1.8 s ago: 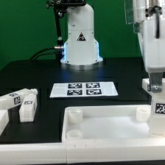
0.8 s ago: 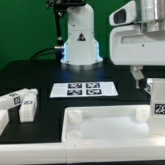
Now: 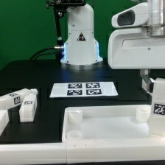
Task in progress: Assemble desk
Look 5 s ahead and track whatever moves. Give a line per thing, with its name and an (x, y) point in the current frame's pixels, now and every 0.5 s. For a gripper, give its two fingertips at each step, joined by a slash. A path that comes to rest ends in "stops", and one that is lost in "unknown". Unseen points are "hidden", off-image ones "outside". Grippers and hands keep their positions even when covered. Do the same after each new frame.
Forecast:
white desk leg: (161, 108) (158, 108) (157, 108) (157, 107) (157, 107) (157, 107) (157, 108) (156, 108) (158, 109) stops
gripper: (156, 92)/outside (156, 92)/outside (158, 92)/outside (146, 91)/outside (142, 93)/outside (145, 93)/outside (150, 93)/outside (149, 91)/(161, 93) (158, 92)/(162, 95) (151, 91)/outside (144, 93)/outside

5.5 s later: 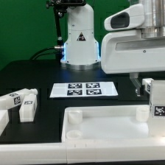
white desk leg: (159, 109) (157, 109) (154, 108) (153, 108) (149, 108) (146, 108) stops
white desk top: (113, 125) (113, 124) (112, 124) (110, 123) (107, 123) (105, 122) stops
gripper: (144, 95)/outside (150, 95)/outside (151, 93)/(159, 96) (154, 92)/(155, 97) (155, 93)/(152, 98) (161, 88)/(157, 97) outside outside outside outside outside

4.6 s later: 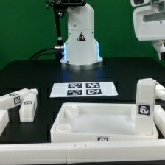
white desk leg: (153, 89) (153, 89) (153, 89) (153, 89) (153, 89) (153, 89) (153, 89) (153, 89) (153, 89) (146, 89) (140, 87)
gripper: outside outside (163, 69)/outside (152, 76)/outside (150, 82)/outside (149, 84)/outside (145, 90)/outside (147, 91)/outside (153, 91)/(162, 90) (146, 93)/(153, 90) (146, 89)/(146, 86)

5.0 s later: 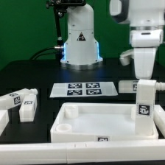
white desk leg: (140, 87) (132, 88) (130, 89) (128, 89) (126, 89) (125, 90) (124, 92) stops
gripper: (146, 89)/(146, 86) (138, 90)/(135, 87) (140, 89)/(134, 87) (138, 88)/(131, 86) (135, 89)/(127, 88) (134, 89)/(125, 87) (132, 92)/(124, 90) (136, 89)/(120, 86) (137, 86)/(121, 82) (130, 87)/(126, 82) (128, 86)/(135, 82)

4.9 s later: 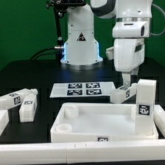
white desk leg: (125, 93) (125, 93) (125, 93) (125, 93) (125, 93) (125, 93) (125, 93) (125, 93) (125, 93) (121, 89) (116, 81)
gripper: (129, 86)/(134, 82) (123, 85)/(140, 82) (119, 85)/(143, 83) (109, 87)/(132, 88) (103, 88)/(124, 91) (109, 83)/(129, 87) (107, 88)/(127, 91) (106, 90)/(124, 94) (108, 91)/(125, 97) (111, 93)/(120, 95) (104, 81)/(112, 83)

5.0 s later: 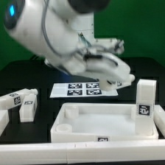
white desk leg: (116, 81) (107, 76) (97, 72) (78, 76) (70, 81) (63, 88) (56, 92) (61, 98) (61, 102) (59, 102) (59, 102)
gripper: (104, 81)/(112, 83) (98, 76)/(107, 77) (89, 61)/(100, 59) (68, 60)/(80, 59) (63, 60)/(77, 59) (56, 68)/(70, 68) (50, 71)/(63, 71) (55, 77)/(68, 78) (56, 82)/(70, 82) (54, 82)/(75, 83) (49, 79)/(79, 78)

